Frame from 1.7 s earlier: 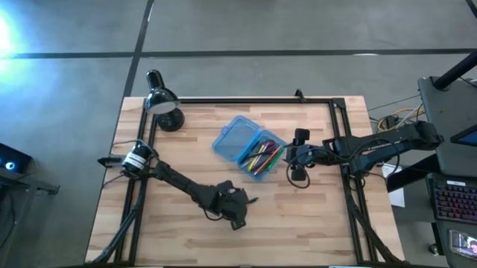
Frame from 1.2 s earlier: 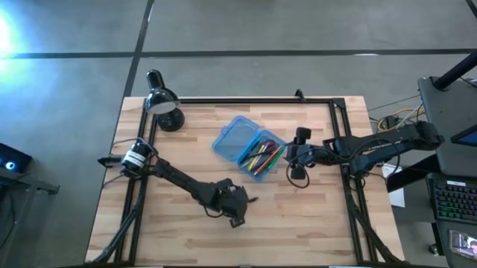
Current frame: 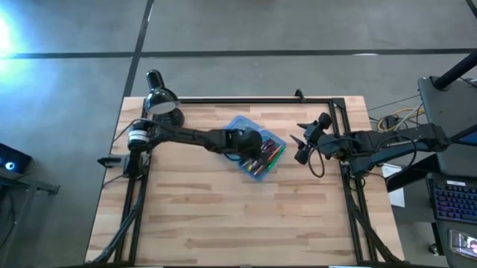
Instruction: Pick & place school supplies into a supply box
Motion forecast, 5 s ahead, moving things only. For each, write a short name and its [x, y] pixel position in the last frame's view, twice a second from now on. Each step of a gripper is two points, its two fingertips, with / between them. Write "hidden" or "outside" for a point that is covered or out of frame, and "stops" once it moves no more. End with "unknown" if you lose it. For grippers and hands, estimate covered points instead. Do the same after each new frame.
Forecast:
robot's left gripper: [260, 152]/[260, 153] [257, 151]/[263, 153] [244, 162]/[250, 166] [226, 178]/[233, 178] [217, 179]/[223, 178] [213, 138]/[218, 136] [204, 127]/[210, 125] [210, 131]/[212, 131] [216, 131]/[216, 131] [225, 127]/[225, 127] [225, 119]/[225, 119]
robot's right gripper: [291, 135]/[298, 125] [293, 137]/[299, 127] [297, 141]/[303, 133] [290, 155]/[296, 149] [289, 140]/[296, 135] [287, 144]/[293, 138] [285, 157]/[291, 154] [286, 164]/[291, 162] [282, 164]/[283, 163] [281, 163]/[282, 163] [286, 165]/[288, 164]

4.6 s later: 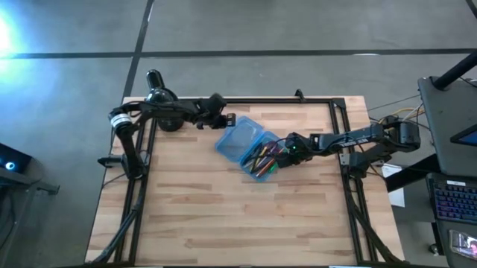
blue plastic supply box: [252, 148] [252, 148] [252, 148] [254, 148] [259, 148] [263, 147] stops
black pen: [255, 157] [255, 157] [255, 157] [257, 158] [260, 160] [262, 161] stops
robot's left gripper: [227, 125]/[227, 125] [221, 119]/[221, 119] [219, 126]/[219, 126] [224, 129]/[224, 129] [236, 123]/[236, 123] [247, 117]/[247, 117] [257, 120]/[257, 120] [258, 114]/[258, 114] [227, 135]/[227, 135] [230, 150]/[233, 149] [230, 150]/[233, 148]
robot's right gripper: [281, 163]/[282, 163] [286, 162]/[288, 162] [275, 153]/[276, 152] [267, 155]/[268, 154] [269, 154]/[271, 154] stops

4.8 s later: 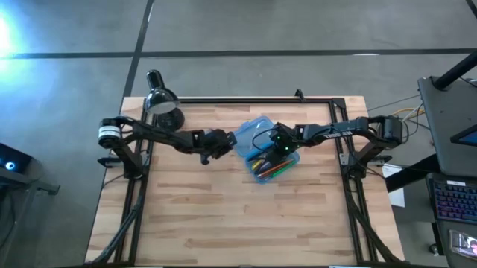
black pen: [263, 160] [265, 160] [265, 160] [265, 160] [265, 161] [263, 162] [261, 163] [260, 163] [260, 165] [258, 168] [255, 168]
robot's left gripper: [229, 150]/[232, 148] [237, 149]/[241, 147] [237, 150]/[241, 148] [236, 146]/[240, 144] [239, 147]/[242, 146] [244, 137]/[244, 137] [248, 133]/[248, 133] [245, 132]/[245, 132] [244, 133]/[244, 133] [241, 139]/[241, 139] [238, 138]/[238, 138]
robot's right gripper: [272, 154]/[273, 153] [272, 155]/[273, 154] [272, 156]/[273, 154] [272, 155]/[273, 154] [273, 156]/[274, 155] [276, 150]/[277, 149] [299, 134]/[300, 133] [313, 131]/[314, 132] [303, 119]/[305, 120] [294, 118]/[295, 118] [312, 129]/[314, 129]

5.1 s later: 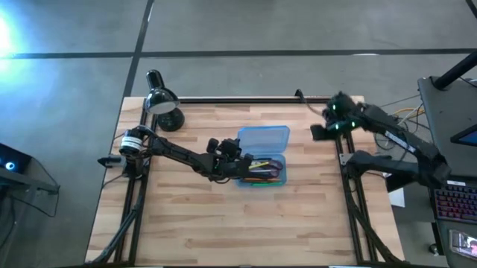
blue plastic supply box: [262, 156] [261, 156] [262, 157] [263, 157] [264, 157] [266, 159] [268, 159] [271, 159] [272, 156] [271, 148] [270, 144]
black pen: [255, 167] [254, 167] [255, 167] [256, 166] [256, 166] [259, 165] [262, 164] [264, 162] [266, 160] stops
robot's left gripper: [238, 138]/[238, 138] [237, 139]/[237, 139] [237, 140]/[237, 140] [237, 140]/[238, 141] [238, 143]/[238, 143] [240, 149]/[240, 149] [244, 156]/[244, 156] [244, 160]/[247, 162] [253, 177]/[256, 180] [215, 145]/[219, 145] [239, 121]/[240, 120]
robot's right gripper: [313, 140]/[314, 140] [299, 173]/[300, 173] [289, 186]/[290, 186] [276, 192]/[278, 192] [277, 187]/[278, 187] [277, 178]/[278, 178] [277, 176]/[279, 177] stops

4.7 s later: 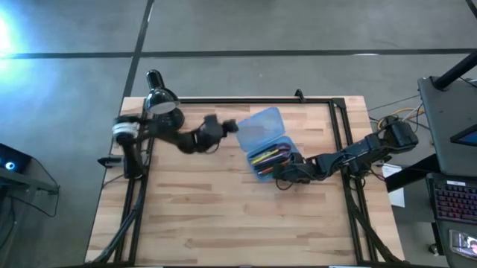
robot's left gripper: [232, 125]/[234, 124] [249, 118]/[249, 118] [239, 118]/[240, 118] [241, 124]/[241, 124] [252, 119]/[253, 119] [246, 120]/[247, 120] [240, 124]/[241, 124] [240, 126]/[241, 126] [247, 123]/[248, 123] [240, 115]/[241, 115] [245, 122]/[247, 123]
robot's right gripper: [277, 175]/[279, 176] [281, 173]/[282, 173] [281, 174]/[282, 174] [281, 173]/[282, 173] [281, 173]/[282, 174] [281, 175]/[282, 175] [283, 166]/[285, 166] [276, 163]/[278, 163] stops

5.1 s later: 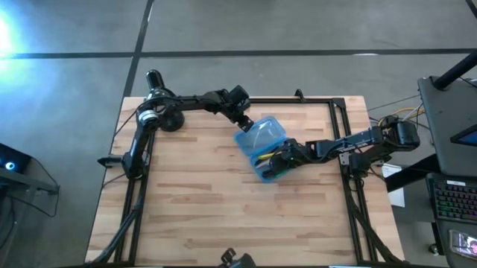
blue plastic supply box: [268, 148] [268, 148] [269, 148] [269, 146] [271, 142] [272, 142] [274, 142] [277, 144] [279, 147] [283, 144] [284, 139]
black pen: [268, 159] [268, 159] [269, 158] [269, 158] [270, 156] [271, 157] [273, 157] [273, 157] [274, 158] [274, 161] [276, 169]
robot's left gripper: [245, 122]/[248, 124] [241, 126]/[244, 129] [236, 133]/[238, 136] [237, 129]/[237, 129] [245, 118]/[245, 118] [251, 120]/[252, 120] [253, 123]/[253, 123] [258, 123]/[258, 123] [264, 135]/[265, 136] [265, 141]/[266, 142] [264, 142]/[265, 143]

